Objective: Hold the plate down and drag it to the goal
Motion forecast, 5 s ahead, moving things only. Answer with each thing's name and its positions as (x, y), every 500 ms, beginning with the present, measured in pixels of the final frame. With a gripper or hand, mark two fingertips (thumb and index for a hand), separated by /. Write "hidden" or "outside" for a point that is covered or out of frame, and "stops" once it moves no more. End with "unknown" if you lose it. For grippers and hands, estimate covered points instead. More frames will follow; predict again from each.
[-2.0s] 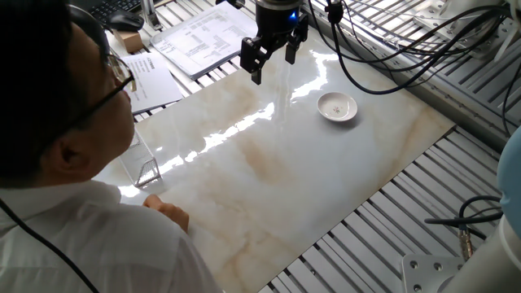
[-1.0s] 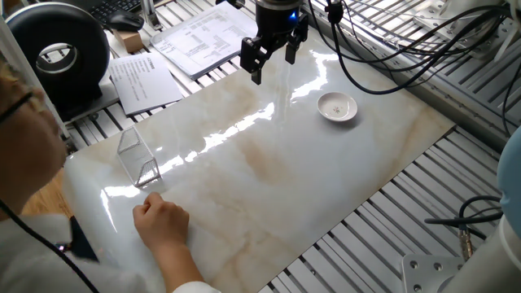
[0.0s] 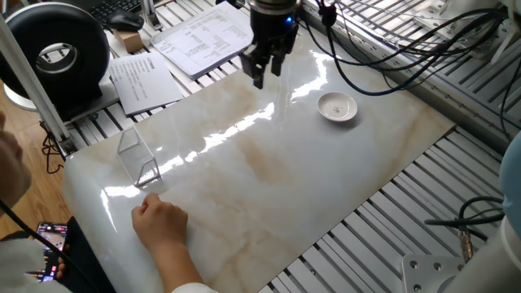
small white plate: (337, 107) (337, 107) (337, 107) (337, 107) (330, 107) (309, 110) (285, 116) (288, 116) (290, 117) (287, 117) (281, 116)
hand on the right: (141, 207)/(151, 196) (140, 208)/(149, 196) (282, 143)/(291, 137) (342, 116)/(350, 117) (336, 114)/(343, 116) (319, 119)/(325, 121) (294, 126)/(300, 128) (298, 128)/(305, 129) (301, 130)/(308, 130) (298, 137)/(306, 135) (195, 175)/(206, 168)
gripper: (258, 86)/(275, 75) (282, 91)/(297, 78) (292, 94)/(307, 82) (284, 97)/(299, 85) (274, 101)/(290, 90) (269, 105)/(285, 95) (275, 104)/(290, 93) (283, 105)/(297, 94) (293, 102)/(293, 102) (293, 101)/(293, 101) (288, 98)/(288, 98)

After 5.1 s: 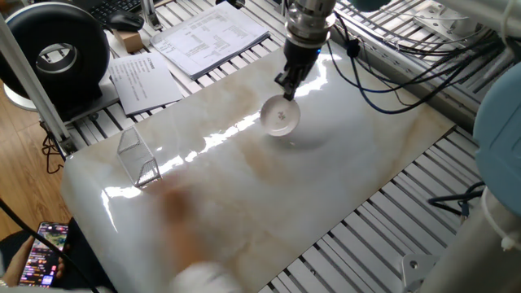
small white plate: (280, 116) (251, 117) (239, 121) (228, 124) (208, 128) (198, 132) (194, 133) (195, 130) (196, 128) stops
smartphone: (45, 255) (36, 265) stops
hand on the right: (161, 187)/(173, 179) (55, 267)/(65, 260) (55, 272)/(62, 267) (56, 275)/(62, 269) (58, 277)/(64, 270) stops
hand on the left: (32, 237)/(62, 262) (22, 245)/(54, 268) stops
gripper: (286, 98)/(286, 98) (261, 101)/(261, 100) (248, 104)/(248, 104) (238, 107)/(238, 107) (216, 112)/(216, 112) (209, 116)/(209, 116) (205, 116)/(205, 116) (204, 114)/(205, 113) (212, 111)/(212, 111) (216, 109)/(217, 108) (208, 108)/(209, 108)

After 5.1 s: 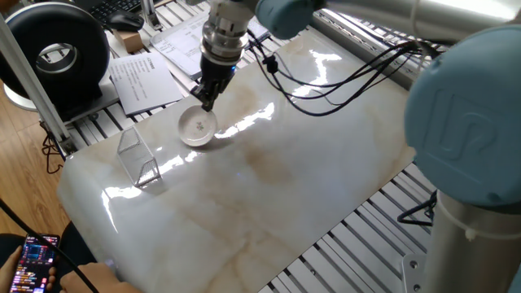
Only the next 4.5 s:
small white plate: (198, 126) (184, 130) (173, 134) (168, 138) (158, 144) (149, 149) (148, 151) (152, 150) stops
hand on the right: (59, 279)/(65, 273) (60, 279)/(66, 273) (60, 279)/(66, 273) (60, 279)/(66, 273) (60, 279)/(66, 273) (60, 279)/(66, 273) (60, 279)/(66, 273) (60, 279)/(66, 273) (63, 277)/(70, 269) (67, 275)/(75, 265)
gripper: (206, 108)/(207, 108) (191, 113)/(191, 113) (184, 118)/(184, 118) (182, 120)/(182, 120) (172, 127)/(172, 127) (163, 134)/(163, 134) (147, 140)/(170, 131) (152, 136)/(173, 126) (185, 122)/(192, 118) (215, 115)/(215, 115)

